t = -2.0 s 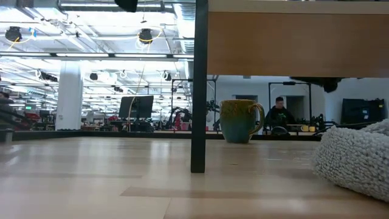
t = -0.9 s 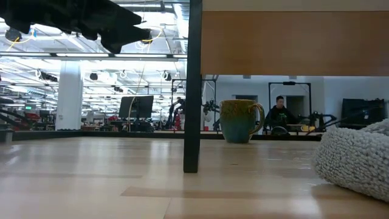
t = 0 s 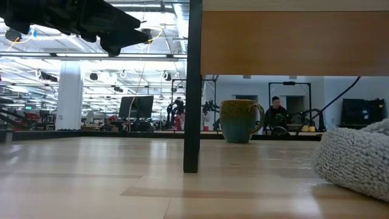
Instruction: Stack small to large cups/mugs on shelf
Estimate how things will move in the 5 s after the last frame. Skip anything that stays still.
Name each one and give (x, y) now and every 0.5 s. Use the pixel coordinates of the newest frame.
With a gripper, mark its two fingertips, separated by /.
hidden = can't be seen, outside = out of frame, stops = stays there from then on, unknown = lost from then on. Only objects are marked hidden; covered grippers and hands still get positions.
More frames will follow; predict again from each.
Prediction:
robot's left gripper: (148, 37)/(139, 26) (147, 41)/(138, 30) (147, 41)/(138, 30) (147, 41)/(138, 30) (146, 43)/(138, 32) (145, 46)/(137, 35) (144, 50)/(135, 39) (144, 50)/(135, 40) (143, 53)/(134, 43) (143, 53)/(134, 43) (141, 53)/(131, 41)
robot's right gripper: outside (311, 5)/(310, 5) (299, 15)/(299, 16) (297, 7)/(297, 8) (293, 3)/(293, 4) (278, 17)/(278, 17) (274, 2)/(273, 2) outside outside outside outside

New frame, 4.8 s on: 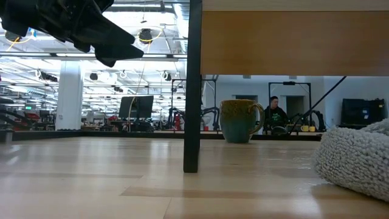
robot's left gripper: (142, 53)/(133, 42) (141, 53)/(131, 41) (141, 53)/(131, 42) (142, 53)/(131, 42) (142, 53)/(131, 43) (143, 50)/(133, 40) (136, 39)/(124, 23) (117, 34)/(90, 11) (78, 32)/(38, 12) (47, 60)/outside (25, 64)/outside
robot's right gripper: (269, 1)/(266, 5) outside (304, 3)/(302, 4) (317, 16)/(315, 17) (319, 29)/(318, 30) (308, 45)/(307, 46) (304, 49)/(304, 50) (304, 49)/(304, 50) (304, 49)/(304, 50) (304, 48)/(304, 49) (303, 46)/(303, 47)

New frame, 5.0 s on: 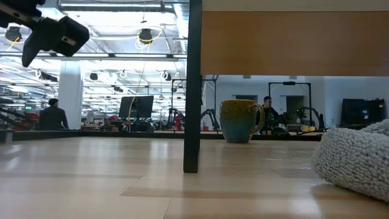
dark gray rounded mug: hidden hidden hidden hidden hidden hidden (1, 93) (41, 79) (90, 61) (139, 43) (159, 63)
robot's left gripper: (25, 64)/outside (16, 98)/outside (16, 102)/outside (15, 102)/outside (0, 108)/outside outside (10, 106)/(7, 106) (57, 96)/(56, 95) (100, 53)/(99, 53) (144, 54)/(144, 53) (174, 85)/(175, 85)

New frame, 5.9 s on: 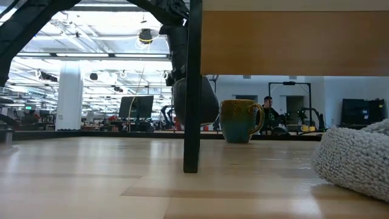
dark gray rounded mug: (195, 101) (194, 101) (188, 106) (185, 111) (182, 115) (179, 119) stops
robot's left gripper: (188, 105)/(188, 105) (187, 105)/(187, 105) (180, 110)/(180, 110) (173, 114)/(173, 114) (171, 117)/(171, 117) (172, 117)/(174, 118) (173, 119)/(177, 118) (174, 108)/(178, 108) (176, 74)/(180, 74) (191, 34)/(196, 31) outside
robot's right gripper: (303, 54)/(303, 56) (303, 54)/(303, 56) (303, 54)/(303, 56) (303, 54)/(303, 56) (303, 54)/(303, 56) (303, 55)/(303, 57) (304, 56)/(304, 58) (304, 57)/(304, 58) (304, 57)/(304, 58) (304, 63)/(304, 64) (304, 63)/(304, 64)

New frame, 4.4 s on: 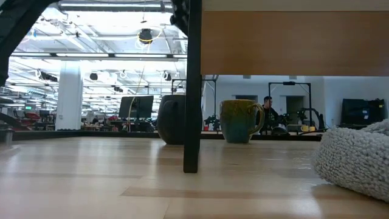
robot's left gripper: (194, 42)/(199, 40) outside outside (119, 37)/(119, 30) (105, 68)/(104, 62) (105, 62)/(103, 55) (104, 64)/(103, 58) (104, 65)/(103, 58) (104, 64)/(101, 57) (104, 63)/(99, 55) (104, 63)/(98, 55)
robot's right gripper: (304, 61)/(304, 62) (304, 63)/(304, 64) (304, 61)/(304, 62) (304, 60)/(304, 62) (304, 60)/(304, 62) (304, 44)/(304, 46) (292, 1)/(292, 3) outside (230, 26)/(231, 26) (210, 44)/(214, 46) (199, 60)/(204, 61)

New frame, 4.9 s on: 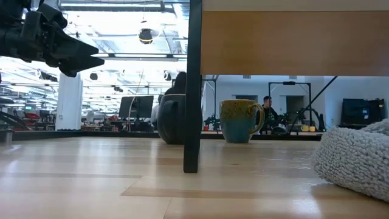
robot's right gripper: (200, 59)/(206, 60) (189, 43)/(195, 46) (185, 35)/(190, 39) (185, 35)/(190, 39) (188, 40)/(193, 44) (196, 53)/(200, 59) (188, 59)/(193, 64) (184, 74)/(190, 78) (187, 77)/(194, 81) (186, 78)/(193, 83) (183, 97)/(190, 100)

